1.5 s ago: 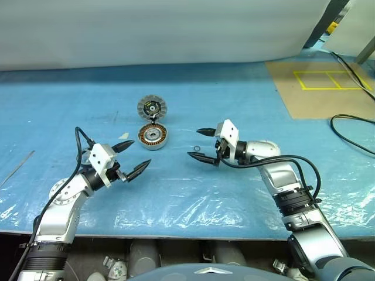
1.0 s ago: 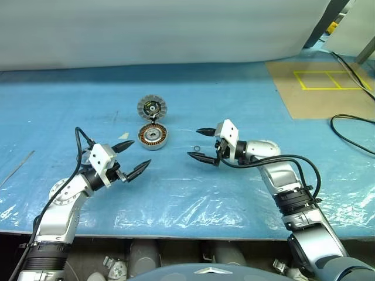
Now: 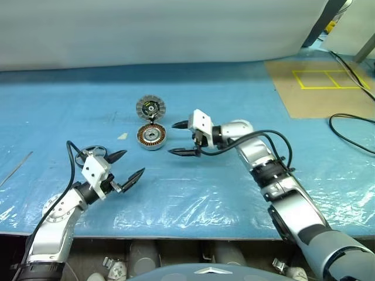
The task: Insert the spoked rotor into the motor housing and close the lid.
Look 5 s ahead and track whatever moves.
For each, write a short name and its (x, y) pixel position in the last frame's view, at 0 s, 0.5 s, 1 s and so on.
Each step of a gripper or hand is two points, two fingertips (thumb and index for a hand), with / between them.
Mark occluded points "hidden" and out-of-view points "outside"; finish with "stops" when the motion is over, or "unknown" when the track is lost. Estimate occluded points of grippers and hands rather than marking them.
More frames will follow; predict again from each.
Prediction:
motor housing with copper coils: (152, 136) (152, 136) (151, 136) (152, 136) (153, 136) (156, 138) (165, 147) (166, 154) (166, 158) stops
round lid with circuit board: (151, 108) (151, 108) (151, 107) (151, 107) (152, 108) (156, 110) (166, 118) (162, 125) (153, 130) stops
small dark ring: (197, 148) (197, 148) (197, 148) (197, 148) (197, 148) (197, 148) hidden hidden hidden (196, 147) (191, 143)
left gripper: (127, 150)/(145, 167) (123, 154)/(143, 170) (118, 158)/(140, 173) (116, 158)/(140, 173) (117, 156)/(140, 171) (119, 155)/(141, 171) (123, 155)/(144, 172) (126, 155)/(146, 172) (132, 156)/(151, 173) (136, 161)/(154, 178) (137, 162)/(155, 180)
right gripper: (172, 126)/(168, 151) (163, 130)/(164, 151) (155, 134)/(160, 150) (153, 136)/(158, 148) (154, 137)/(159, 146) (158, 139)/(162, 148) (168, 148)/(174, 158) (169, 153)/(174, 167) (173, 146)/(175, 171) (190, 133)/(181, 150) (195, 138)/(189, 149)

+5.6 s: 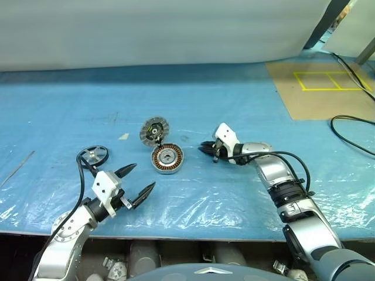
small dark ring: (185, 138) hidden hidden (115, 102) (115, 102) hidden hidden (183, 133) (223, 169) hidden (223, 169)
left gripper: (137, 164)/(156, 181) (137, 161)/(155, 179) (137, 159)/(155, 177) (137, 155)/(155, 174) (137, 154)/(155, 172) (138, 153)/(155, 171) (138, 152)/(156, 170) (138, 152)/(156, 170) (138, 157)/(156, 175) (142, 163)/(161, 183) (144, 164)/(163, 185)
right gripper: (200, 144)/(198, 148) (199, 143)/(196, 148) (198, 141)/(193, 149) (198, 141)/(193, 150) (200, 144)/(195, 154) (204, 138)/(196, 152) (208, 132)/(198, 149) (211, 130)/(200, 148) (213, 133)/(203, 152) (217, 147)/(211, 169) (222, 157)/(215, 179)
human hand: outside outside outside outside outside outside (127, 105)/(132, 105) (138, 116)/(157, 112) (94, 95)/(105, 91) outside outside

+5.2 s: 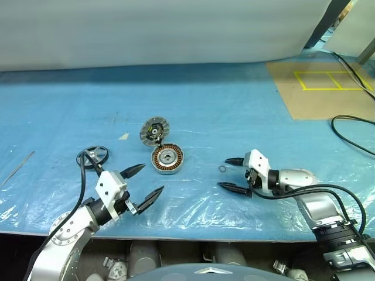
small dark ring: (223, 169) (223, 170) (211, 155) (176, 147) (168, 149) (167, 153) stops
left gripper: (145, 164)/(164, 186) (145, 166)/(164, 187) (142, 163)/(162, 185) (135, 166)/(155, 185) (132, 167)/(154, 185) (132, 167)/(154, 184) (131, 166)/(154, 184) (133, 165)/(154, 182) (134, 163)/(155, 181) stops
right gripper: (224, 161)/(217, 183) (223, 165)/(219, 175) (211, 151)/(208, 157) (177, 143)/(175, 149) (168, 145)/(166, 152) (167, 149)/(165, 156) stops

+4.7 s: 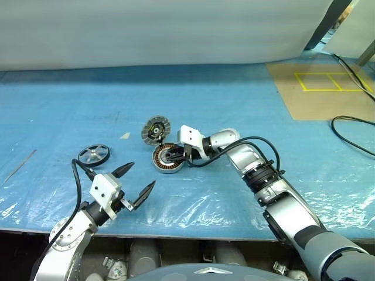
right gripper: (168, 151)/(166, 159) (169, 150)/(167, 158) (169, 148)/(165, 156) (168, 150)/(166, 157) (167, 150)/(166, 158) (167, 150)/(166, 158) (166, 150)/(165, 159) (162, 145)/(162, 149) (163, 149)/(163, 153) (163, 154)/(163, 156) (159, 155)/(159, 157)

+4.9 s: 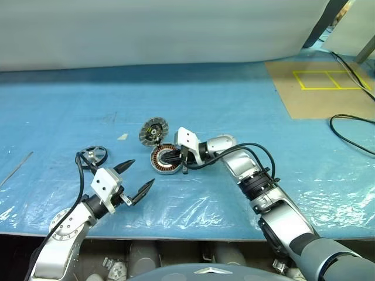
right gripper: (161, 157)/(161, 159) (151, 145)/(151, 148) (159, 153)/(159, 156) (161, 155)/(162, 158) (163, 156)/(164, 158) (164, 155)/(165, 157) (165, 154)/(166, 156) (166, 155)/(167, 158) (167, 154)/(168, 157) (166, 155)/(167, 157) (170, 153)/(171, 155)

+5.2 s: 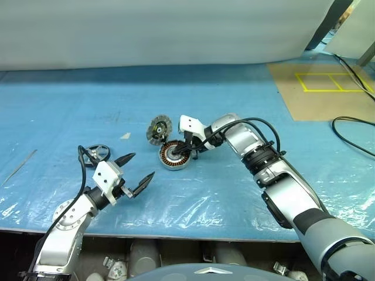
motor housing with copper coils: (175, 155) (173, 155) (170, 153) (171, 153) (171, 153) (171, 152) (170, 151) stops
round lid with circuit board: (159, 130) (157, 130) (152, 130) (153, 129) (152, 129) (151, 130) (152, 129) (154, 125) stops
small dark ring: (175, 153) (173, 152) (170, 150) (171, 150) (171, 150) (171, 149) (171, 149) hidden hidden (169, 146) hidden
right gripper: (172, 152)/(173, 154) (171, 152)/(172, 154) (168, 149)/(169, 152) (167, 149)/(169, 151) (168, 149)/(170, 151) (169, 148)/(171, 150) (169, 148)/(171, 150) (168, 147)/(170, 149) stops

